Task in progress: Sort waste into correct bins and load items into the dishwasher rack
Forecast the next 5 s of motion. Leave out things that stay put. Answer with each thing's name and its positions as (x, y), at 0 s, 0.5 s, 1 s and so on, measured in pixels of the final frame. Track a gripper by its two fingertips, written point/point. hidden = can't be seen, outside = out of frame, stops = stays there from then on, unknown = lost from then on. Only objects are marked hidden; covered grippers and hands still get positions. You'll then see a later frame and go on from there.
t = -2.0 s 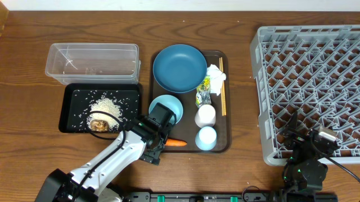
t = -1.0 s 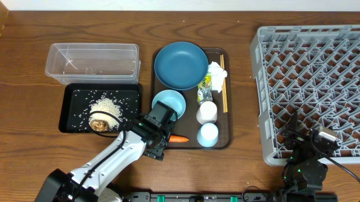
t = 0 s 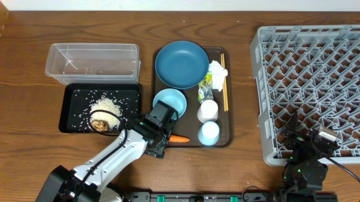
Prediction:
orange carrot: (171, 138) (172, 136) (172, 136) (172, 136) (172, 136) (172, 136) (172, 137) (171, 136) (171, 129) (140, 116) (108, 106)
robot's left gripper: (162, 148)/(170, 126) (165, 146)/(173, 124) (162, 145)/(169, 124) (163, 142)/(170, 124) (163, 143)/(169, 127) (165, 138)/(168, 131) (165, 139)/(167, 132) (165, 138)/(167, 132) (166, 127)/(168, 122) (134, 113)/(135, 108) (97, 107)/(97, 101)

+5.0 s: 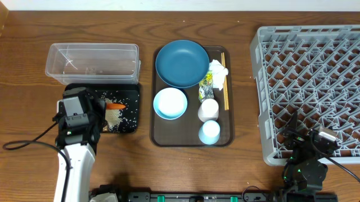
robot's left gripper: (96, 107)/(97, 102) (100, 111)/(102, 101) (100, 111)/(102, 97) (112, 99)/(116, 82) (156, 118)/(175, 107) (167, 126)/(191, 121) (135, 136)/(162, 126) (99, 153)/(121, 129) (98, 154)/(116, 129) (99, 152)/(117, 127) (122, 141)/(143, 120)

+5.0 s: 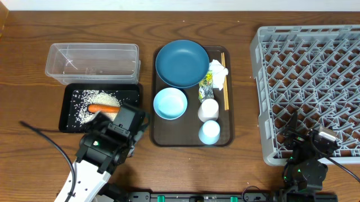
robot's left gripper: (118, 144)/(139, 122) (133, 128)/(158, 115) (137, 127)/(163, 117) (115, 127)/(139, 111) (82, 138)/(101, 114) stops
robot's right gripper: (298, 113)/(329, 127) (298, 113)/(329, 127) (298, 113)/(329, 127) (298, 113)/(329, 127) (298, 113)/(329, 127) (298, 113)/(329, 127) (277, 110)/(296, 117) (265, 113)/(271, 113) (264, 117)/(273, 110) (272, 85)/(289, 73) (239, 56)/(267, 47)

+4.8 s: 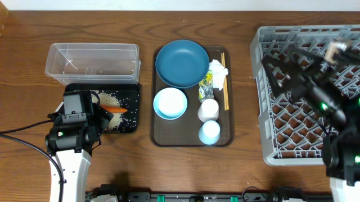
white cup: (209, 111) (209, 111) (209, 111) (209, 111) (209, 111) (209, 111) (209, 111) hidden hidden (273, 77) (325, 69)
robot's right gripper: (261, 57)/(282, 48) (205, 67)/(238, 55) (192, 87)/(220, 74) (193, 104)/(220, 94) (194, 115)/(219, 106) (198, 114)/(218, 107) (204, 112)/(217, 108) (205, 113)/(218, 109) (217, 100)/(231, 98) (277, 79)/(293, 83) (344, 61)/(359, 71)

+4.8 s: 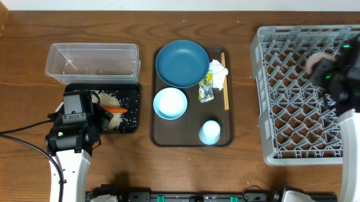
white cup: (319, 65) (334, 75) (348, 86) (359, 94) (359, 94) (359, 94) (359, 94) (359, 95) (358, 96) (358, 97) hidden
robot's right gripper: (323, 66)/(338, 74) outside outside outside outside outside outside outside outside outside (309, 23)/(335, 32)

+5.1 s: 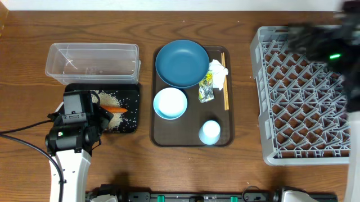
light blue cup: (209, 132) (209, 132) (209, 132) (209, 132) (209, 132) (210, 132) (210, 131) (212, 122) (228, 95) (275, 65) (308, 70)
robot's right gripper: (276, 31)/(305, 34) (194, 105)/(217, 93) (193, 124)/(218, 112) (201, 138)/(225, 127) (200, 137)/(220, 128) (204, 138)/(223, 130) (204, 136)/(220, 129) (203, 131)/(217, 125) (216, 94)/(231, 90) (284, 54)/(304, 57) outside

